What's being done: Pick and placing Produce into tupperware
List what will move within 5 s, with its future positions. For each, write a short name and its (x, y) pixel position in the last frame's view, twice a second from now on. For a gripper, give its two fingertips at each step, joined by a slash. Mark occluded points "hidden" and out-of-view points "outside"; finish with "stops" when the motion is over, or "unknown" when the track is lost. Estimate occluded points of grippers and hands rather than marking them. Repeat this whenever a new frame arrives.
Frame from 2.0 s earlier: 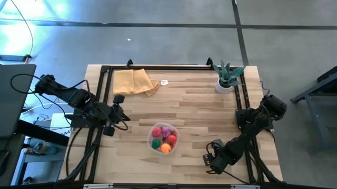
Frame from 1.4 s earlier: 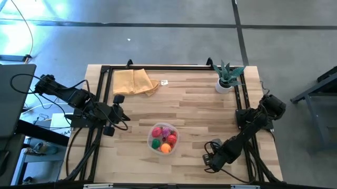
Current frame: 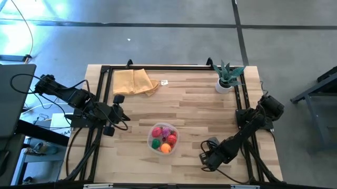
robot's right gripper: (210, 158)/(214, 157) (201, 151)/(204, 149) (176, 134)/(178, 130) (163, 138)/(163, 134) (162, 143)/(161, 139) (161, 143)/(160, 138) (161, 143)/(160, 138) (161, 143)/(160, 136) (171, 136)/(170, 128) (191, 126)/(191, 123) (199, 96)/(199, 96)

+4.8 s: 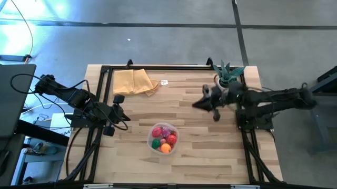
robot's left gripper: (130, 120)/(130, 120) (130, 120)/(130, 120) (130, 120)/(130, 120) (130, 120)/(130, 120) (130, 120)/(130, 120) (130, 120)/(130, 120) (130, 119)/(130, 119) (141, 106)/(141, 106) (152, 109)/(152, 109) (152, 131)/(152, 131) (140, 124)/(140, 124)
robot's right gripper: (192, 109)/(192, 108) (215, 93)/(215, 93) (228, 101)/(228, 101) (239, 103)/(239, 103) (228, 109)/(228, 109) (220, 117)/(220, 117) (213, 119)/(213, 119) stops

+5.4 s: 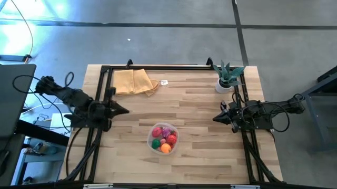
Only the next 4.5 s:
robot's left gripper: (131, 113)/(131, 113) (124, 107)/(124, 107) (121, 107)/(121, 107) (121, 115)/(121, 115) (129, 121)/(129, 121) stops

